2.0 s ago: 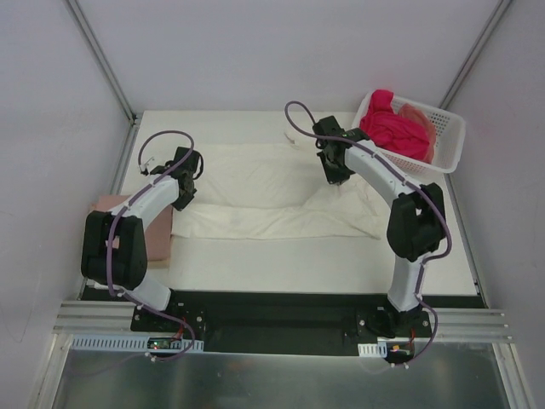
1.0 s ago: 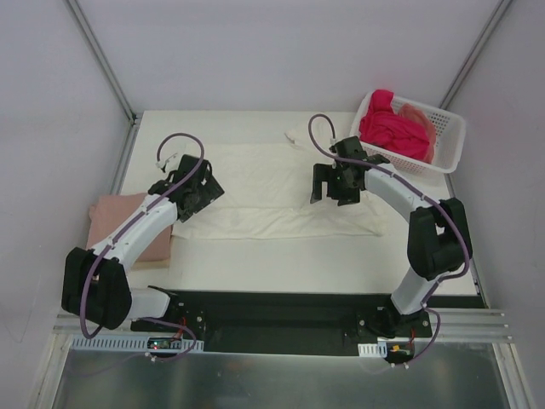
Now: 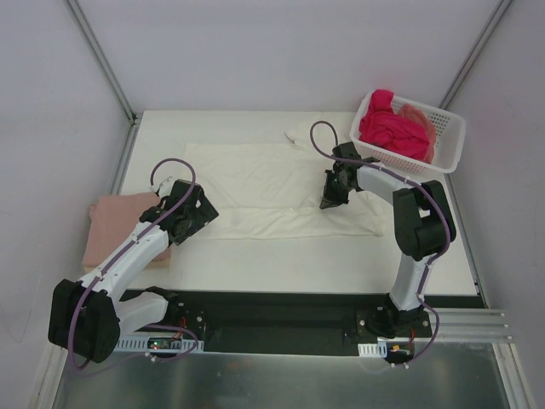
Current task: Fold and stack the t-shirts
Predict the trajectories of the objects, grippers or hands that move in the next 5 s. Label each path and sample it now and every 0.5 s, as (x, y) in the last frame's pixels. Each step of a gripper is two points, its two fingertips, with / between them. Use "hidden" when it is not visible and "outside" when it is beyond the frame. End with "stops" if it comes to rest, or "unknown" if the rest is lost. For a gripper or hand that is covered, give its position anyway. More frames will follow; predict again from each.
cream t-shirt: (284, 187) (284, 187) (284, 187) (285, 188) (296, 206) (304, 229) (301, 234) stops
robot's left gripper: (188, 232)/(212, 215) (188, 232)/(212, 214) (194, 228)/(219, 211) (213, 221)/(237, 207) (225, 240)/(249, 226) (222, 272)/(246, 256) (208, 254)/(234, 238) (183, 193)/(209, 177) (189, 183)/(206, 175) (194, 184)/(206, 178) (199, 181)/(205, 178)
robot's right gripper: (322, 206)/(322, 206) (293, 174)/(306, 177) (304, 179)/(328, 184) (328, 203)/(353, 210) (346, 227)/(372, 237) (356, 253)/(383, 265) (360, 236)/(388, 247) (340, 189)/(369, 192) (331, 158)/(359, 157) (309, 140)/(334, 136) (313, 160)/(337, 160)

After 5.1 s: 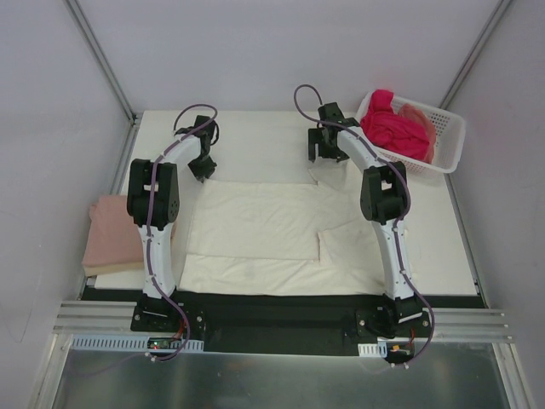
cream t-shirt: (301, 234) (301, 235) (301, 237) (300, 244) (298, 252) (297, 255) (296, 256) (296, 256) (294, 255) (282, 243) (272, 214)
robot's left gripper: (201, 181)/(205, 179) (203, 181)/(204, 181) (201, 186)/(202, 186) (200, 200)/(200, 200) (192, 217)/(193, 217) (189, 229)/(190, 228) (187, 241)/(190, 239) (184, 243)/(210, 227) (208, 246)/(235, 235) (210, 257)/(236, 244) (234, 263)/(261, 252)
robot's right gripper: (315, 161)/(337, 161) (328, 165)/(330, 165) (334, 166)/(334, 166) (345, 184)/(345, 184) (357, 219)/(357, 219) (368, 238)/(369, 238) (363, 252)/(370, 253) (344, 260)/(376, 262) (342, 256)/(371, 263) (308, 233)/(335, 235) (273, 166)/(295, 171)

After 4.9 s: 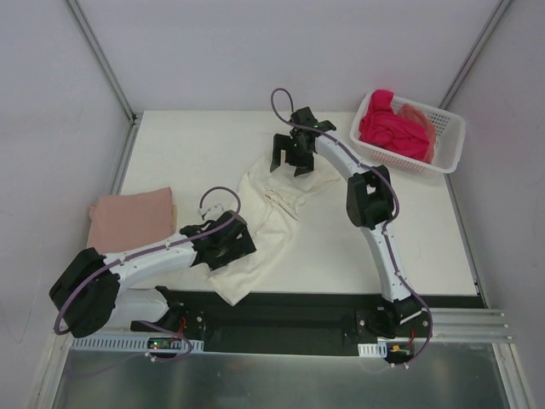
cream t-shirt: (269, 216) (286, 205) (289, 206) (290, 206) (290, 206) (290, 206) (290, 206) (288, 214) (288, 197) (287, 185) (287, 181)
robot's left gripper: (227, 263)/(254, 251) (289, 262)/(317, 255) (303, 268)/(332, 267) (238, 271)/(267, 266) (240, 284)/(256, 281) (253, 287)/(254, 286) (254, 288)/(254, 287) (255, 297)/(255, 297) (263, 244)/(264, 243) (262, 193)/(262, 193) (260, 185)/(260, 184)
robot's right gripper: (273, 171)/(296, 175) (276, 137)/(293, 146) (279, 136)/(298, 142) (319, 169)/(345, 173) (332, 256)/(357, 261) (323, 288)/(341, 289) (324, 292)/(325, 292) (323, 297)/(323, 297) (325, 248)/(325, 248) (325, 198)/(325, 198) (321, 185)/(321, 185)

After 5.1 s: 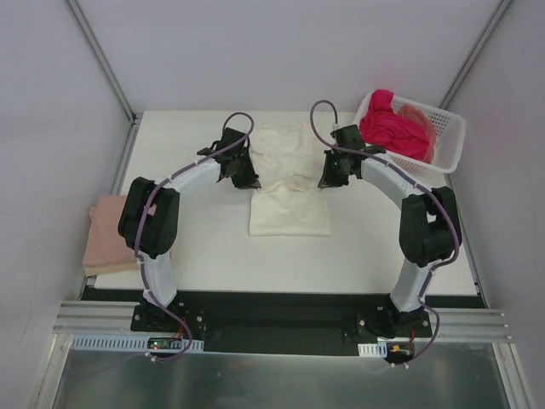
cream t-shirt: (287, 181) (287, 181) (287, 181) (287, 181) (287, 182) (285, 202) (287, 218) (290, 205) (290, 197) (287, 193) (286, 190)
robot's left gripper: (260, 186)/(261, 185) (246, 192)/(271, 183) (236, 236)/(258, 227) (247, 234)/(254, 230) (252, 231)/(253, 231) (252, 262)/(252, 262) (255, 278)/(256, 278) (250, 211)/(251, 211) (245, 178)/(245, 178) (244, 166)/(244, 166) (225, 173)/(249, 161)
robot's right gripper: (321, 186)/(321, 186) (311, 186)/(336, 191) (319, 224)/(343, 232) (320, 226)/(342, 236) (321, 232)/(323, 233) (324, 261)/(324, 261) (338, 276)/(338, 276) (346, 211)/(346, 211) (335, 173)/(335, 173) (324, 161)/(324, 161) (317, 144)/(336, 156)

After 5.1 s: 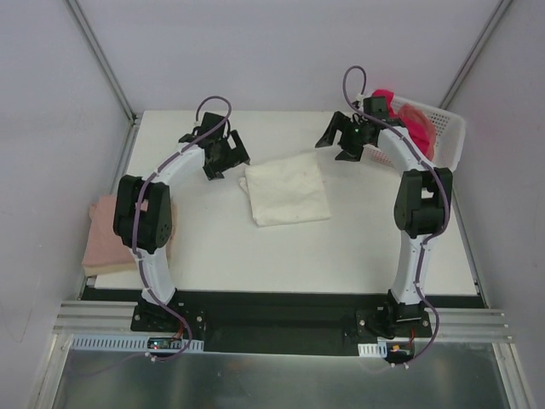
cream t-shirt: (286, 190) (286, 190) (291, 190) (280, 194) (233, 213) (186, 228) (166, 221) (148, 215) (139, 220) (132, 220) (129, 222)
robot's left gripper: (225, 176)/(249, 163) (239, 192)/(262, 180) (252, 196)/(267, 189) (264, 190)/(265, 190) (213, 196)/(214, 196) (165, 209)/(166, 209) (146, 193)/(147, 194) (134, 190)/(135, 191) (114, 207)/(115, 208) (101, 205)/(103, 205) (80, 196)/(110, 210)
robot's right gripper: (317, 147)/(335, 158) (296, 165)/(316, 173) (316, 190)/(339, 196) (342, 215)/(369, 219) (350, 234)/(378, 237) stops

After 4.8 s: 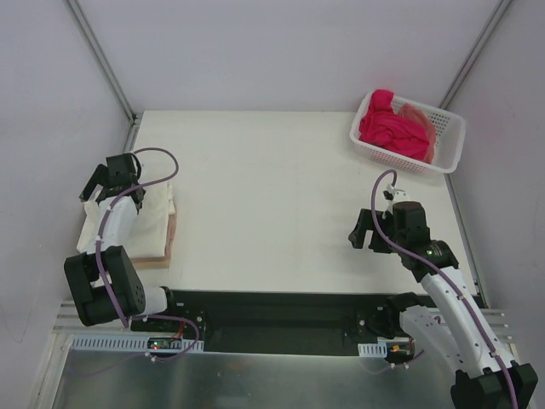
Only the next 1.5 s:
robot's left gripper: (82, 198)/(112, 213) (77, 173)/(114, 174) (183, 162)/(213, 163) (212, 226)/(238, 226)

